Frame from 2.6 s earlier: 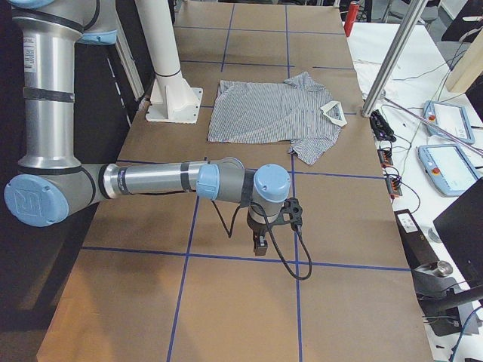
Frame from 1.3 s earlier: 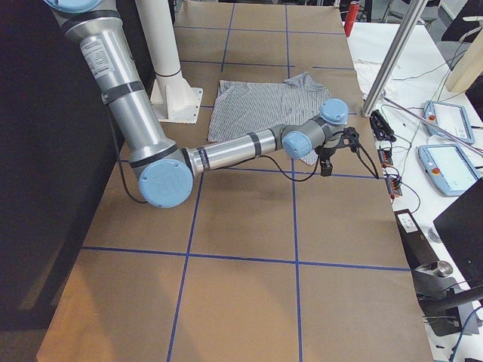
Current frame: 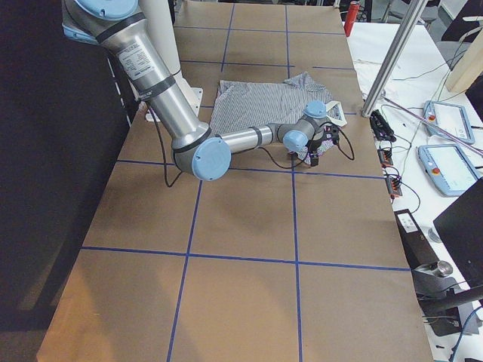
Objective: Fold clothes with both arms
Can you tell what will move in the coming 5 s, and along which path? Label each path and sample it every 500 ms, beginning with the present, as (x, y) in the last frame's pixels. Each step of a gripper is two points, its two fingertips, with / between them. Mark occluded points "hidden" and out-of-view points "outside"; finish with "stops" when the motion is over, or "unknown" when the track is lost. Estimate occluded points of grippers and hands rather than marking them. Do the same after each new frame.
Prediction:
robot's left gripper: outside/(297, 5) outside/(297, 5) outside/(298, 5) outside/(298, 5) outside/(298, 5) outside/(299, 6) (304, 5)/(302, 11) (302, 34)/(304, 41) (302, 60)/(306, 67) (303, 69)/(307, 76) (303, 72)/(307, 78)
robot's right gripper: (310, 152)/(313, 167) (311, 158)/(312, 167) (312, 157)/(312, 157) (307, 134)/(307, 135) (311, 114)/(311, 114) (314, 112)/(316, 117) (317, 115)/(322, 128) (313, 123)/(318, 136) (303, 129)/(308, 144) (301, 132)/(306, 148) (301, 132)/(306, 148)

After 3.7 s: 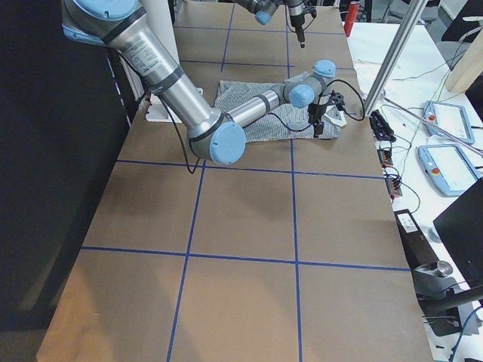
robot's left gripper: (300, 46)/(303, 53) (303, 64)/(307, 71) (303, 70)/(307, 78) (304, 74)/(307, 78) (306, 74)/(306, 75) (304, 84)/(305, 84) (310, 94)/(310, 94) (312, 96)/(312, 96) (306, 91)/(313, 96) (289, 77)/(295, 83) (275, 69)/(279, 75)
robot's right gripper: (309, 124)/(314, 138) (302, 130)/(307, 146) (301, 132)/(306, 148) (301, 132)/(306, 148) (301, 133)/(305, 149) (301, 133)/(306, 149) (302, 136)/(306, 152) (300, 141)/(305, 158) (299, 141)/(302, 158) (272, 130)/(271, 146) (235, 123)/(232, 138)

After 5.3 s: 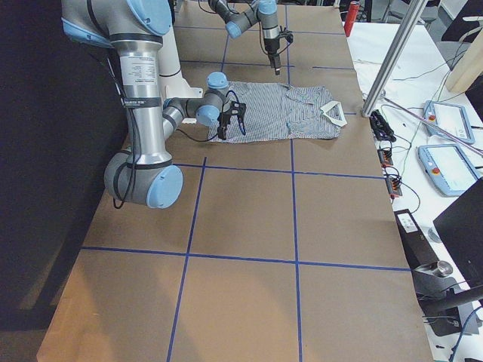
robot's left gripper: (274, 69)/(278, 76) (273, 68)/(277, 75) (273, 68)/(277, 74) (273, 68)/(277, 74) (273, 68)/(277, 75) (267, 68)/(271, 75) (239, 71)/(244, 78) (222, 76)/(228, 85) (219, 78)/(225, 87) (220, 81)/(223, 86) (221, 84)/(221, 84)
robot's right gripper: (225, 127)/(221, 141) (217, 130)/(213, 144) (211, 131)/(207, 145) (210, 135)/(208, 144) (210, 140)/(210, 141) (213, 136)/(213, 136) (215, 130)/(215, 131) (216, 129)/(216, 129) stops

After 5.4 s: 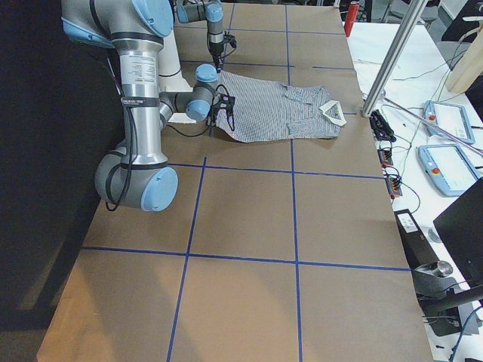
striped polo shirt: (275, 109) (265, 106) (265, 105) (273, 105) (281, 105) (287, 106) (289, 106) (290, 107) stops
robot's left gripper: (219, 75)/(220, 75) (207, 63)/(207, 63) (207, 62)/(207, 62) (236, 58)/(236, 58) (270, 57)/(270, 57) (295, 62)/(295, 62) (300, 68)/(300, 68) (301, 69)/(301, 69) (302, 70)/(306, 73) (300, 67)/(307, 72) (296, 66)/(304, 70)
robot's right gripper: (215, 126)/(215, 126) (200, 120)/(200, 120) (209, 115)/(209, 115) (254, 108)/(254, 109) (288, 113)/(288, 113) (311, 122)/(311, 123) (322, 128)/(322, 128) (322, 122)/(322, 123) (319, 122)/(319, 127) (300, 116)/(301, 131) (268, 125)/(267, 140)

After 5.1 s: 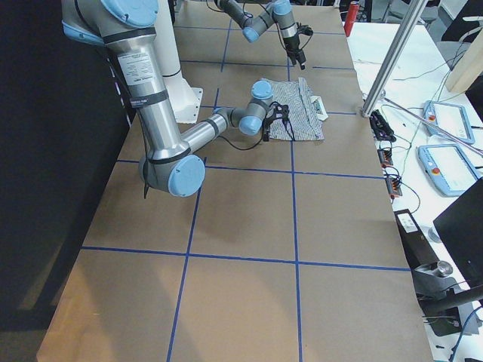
striped polo shirt: (291, 109) (291, 109) (291, 110) (290, 110) (287, 112) (270, 121) (253, 129) (240, 135) stops
robot's left gripper: (295, 66)/(303, 70) (294, 66)/(302, 70) (294, 66)/(302, 70) (294, 66)/(302, 70) (294, 66)/(302, 70) (291, 66)/(299, 70) (281, 70)/(288, 74) (252, 79)/(259, 86) (232, 88)/(240, 95) (231, 91)/(239, 99) (232, 94)/(239, 101)
robot's right gripper: (264, 127)/(263, 142) (265, 127)/(264, 141) (269, 128)/(268, 140) (268, 136)/(268, 137) (258, 137)/(258, 138) (218, 145)/(218, 145) (199, 139)/(199, 143) (218, 123)/(216, 140) (229, 116)/(227, 134) stops

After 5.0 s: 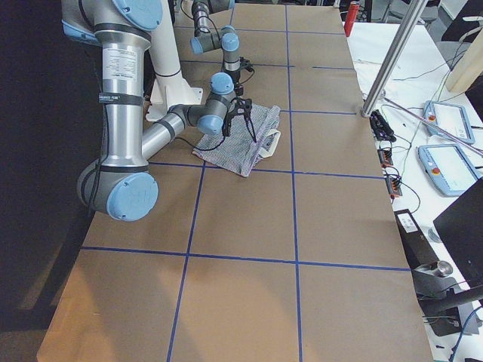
striped polo shirt: (240, 135) (240, 135) (243, 133) (255, 125) (266, 118) (275, 112) (277, 112) stops
robot's left gripper: (232, 94)/(239, 101) (234, 97)/(237, 100) (241, 96)/(241, 96) (268, 85)/(269, 85) (298, 87)/(299, 87) (320, 89)/(320, 89) (324, 87)/(327, 90) (320, 78)/(327, 84) (306, 64)/(312, 70) (302, 59)/(307, 66) (301, 61)/(306, 67)
robot's right gripper: (231, 116)/(229, 134) (231, 116)/(229, 134) (231, 116)/(229, 134) (232, 116)/(229, 134) (234, 115)/(231, 133) (235, 114)/(232, 132) (240, 116)/(238, 133) (253, 111)/(251, 127) (256, 104)/(255, 117) (251, 105)/(251, 115) (248, 110)/(249, 119)

